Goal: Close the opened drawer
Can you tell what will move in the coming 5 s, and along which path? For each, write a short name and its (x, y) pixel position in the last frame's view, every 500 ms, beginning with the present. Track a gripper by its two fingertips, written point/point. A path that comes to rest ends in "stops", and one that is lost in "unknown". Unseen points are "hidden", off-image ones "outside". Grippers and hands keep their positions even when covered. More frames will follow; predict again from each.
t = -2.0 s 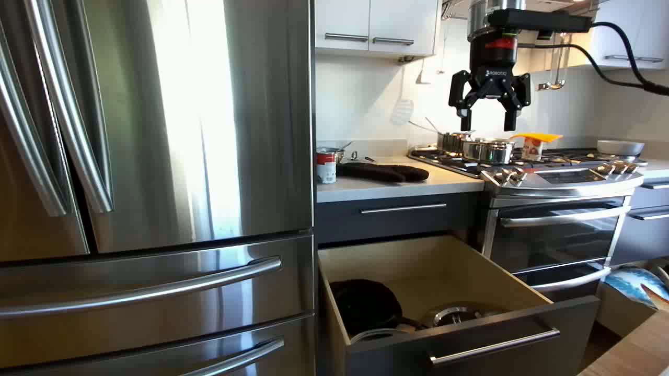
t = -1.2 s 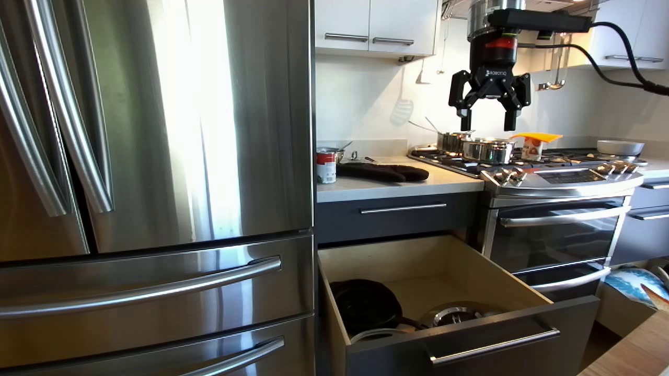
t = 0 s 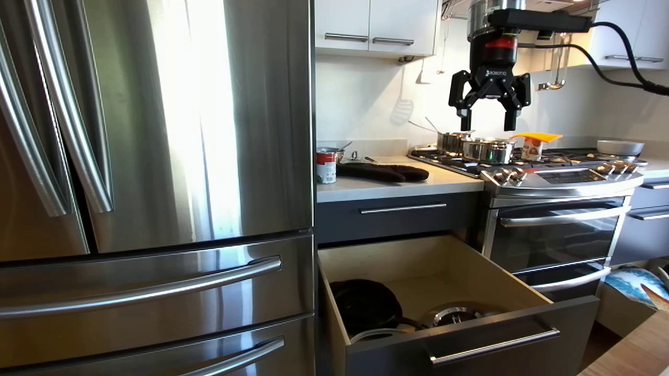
dark gray drawer with silver handle: (450, 315) (450, 315) (450, 315) (450, 315) (450, 315) (450, 315) (450, 315) (450, 315) (448, 315) (445, 313) (435, 310)
gripper: (509, 131)/(469, 132) (495, 155)/(456, 155) (483, 210)/(444, 211) (484, 254)/(442, 259) (485, 268)/(443, 275) (464, 281)/(425, 289) (440, 322)/(412, 328) (415, 351)/(408, 353) (400, 359)/(399, 359) (394, 352)/(394, 352) (387, 324)/(386, 324)

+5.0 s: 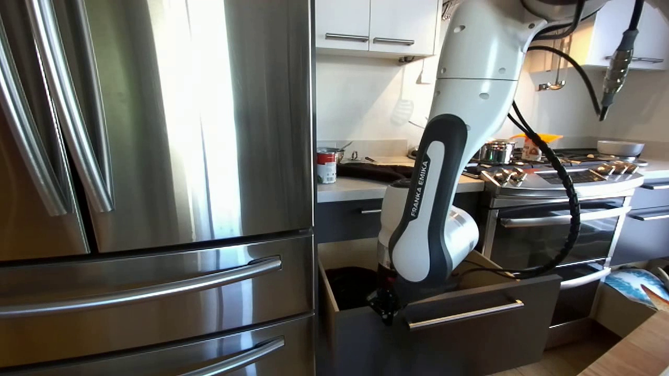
dark gray drawer with silver handle: (435, 310) (424, 304) (417, 298) (414, 295) (414, 294) (411, 290) (406, 285) (401, 279) (398, 276) stops
gripper: (387, 324)/(386, 324) (382, 304)/(382, 305) (375, 296)/(374, 296) (373, 295)/(373, 296) (360, 289)/(360, 289) (356, 283)/(355, 283) (351, 272)/(351, 272) (348, 257)/(348, 257) (348, 242)/(348, 242) (347, 230)/(346, 230) (344, 223)/(344, 223)

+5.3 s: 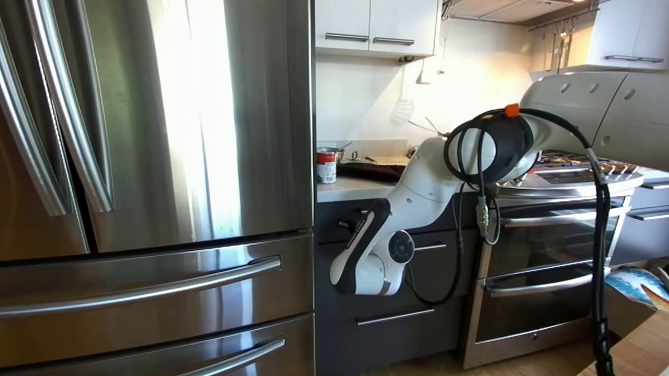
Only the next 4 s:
gripper: (344, 223)/(344, 223) (344, 221)/(343, 221) (344, 221)/(343, 221) (342, 223)/(341, 223) (343, 235)/(343, 235) (367, 249)/(360, 248) (415, 240)/(394, 242) (452, 225)/(434, 234) (458, 204)/(447, 214)

